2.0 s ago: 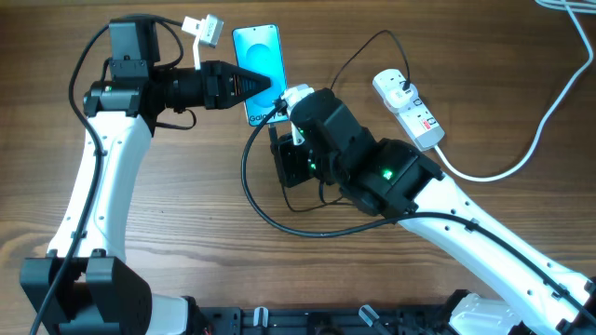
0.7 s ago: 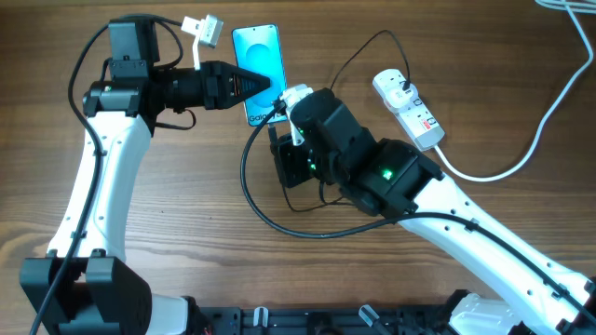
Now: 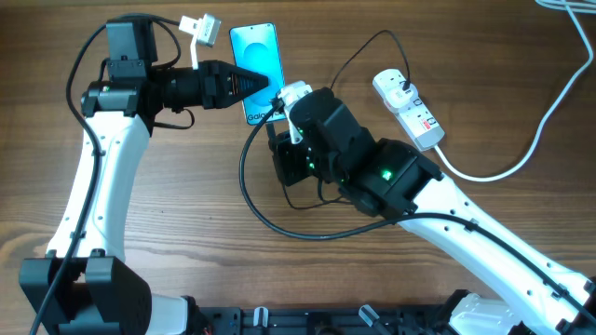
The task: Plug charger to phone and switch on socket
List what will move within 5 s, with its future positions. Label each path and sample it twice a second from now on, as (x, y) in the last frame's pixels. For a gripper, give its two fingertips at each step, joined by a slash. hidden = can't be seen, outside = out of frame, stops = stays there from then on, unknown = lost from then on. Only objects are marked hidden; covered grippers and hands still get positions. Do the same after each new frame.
blue-screen Galaxy phone: (258, 73) (259, 78) (282, 122) (290, 136) (294, 140) (298, 143) stops
black charger cable: (340, 128) (339, 129) (346, 142) (349, 146) (350, 148) stops
robot's left gripper: (267, 82)/(267, 82) (265, 85)/(266, 85) (281, 132)/(282, 132) (292, 144)/(294, 144) (287, 145)/(292, 144) (267, 152)/(299, 148) (209, 110)/(255, 98) stops
robot's right gripper: (273, 143)/(274, 142) (269, 137)/(289, 129) (308, 143)/(359, 140) (305, 148)/(355, 145) (305, 148)/(355, 145) (352, 129)/(402, 136) (435, 82)/(476, 102) (427, 98)/(465, 116) (420, 98)/(456, 117) (419, 101)/(455, 120) (415, 114)/(453, 134)

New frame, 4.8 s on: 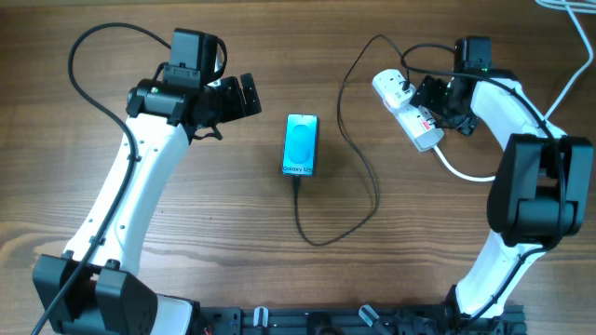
robot's left gripper: (209, 110)/(255, 98) (209, 111)/(255, 98) (209, 110)/(255, 98) (209, 111)/(255, 98) (209, 111)/(255, 98) (209, 111)/(255, 98) (209, 111)/(255, 98) (197, 120)/(244, 108) (163, 146)/(216, 136) (161, 156)/(215, 148) (168, 169)/(222, 174)
robot's right gripper: (417, 103)/(452, 123) (434, 132)/(478, 152) (438, 165)/(485, 185) (417, 173)/(468, 160) (424, 174)/(476, 165) (430, 172)/(481, 167) stops

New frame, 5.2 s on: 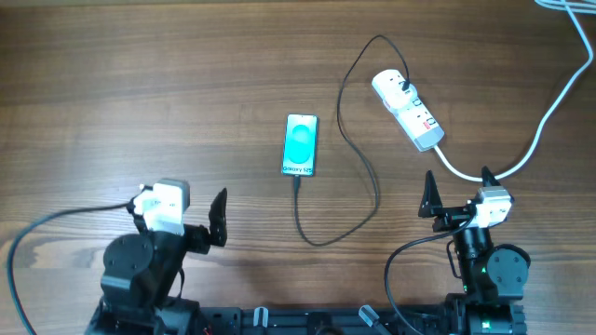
robot's left gripper: (171, 179)/(224, 189) (170, 180)/(222, 188) (172, 166)/(224, 177) (170, 175)/(219, 181) (168, 176)/(217, 180) (161, 177)/(211, 178) stops

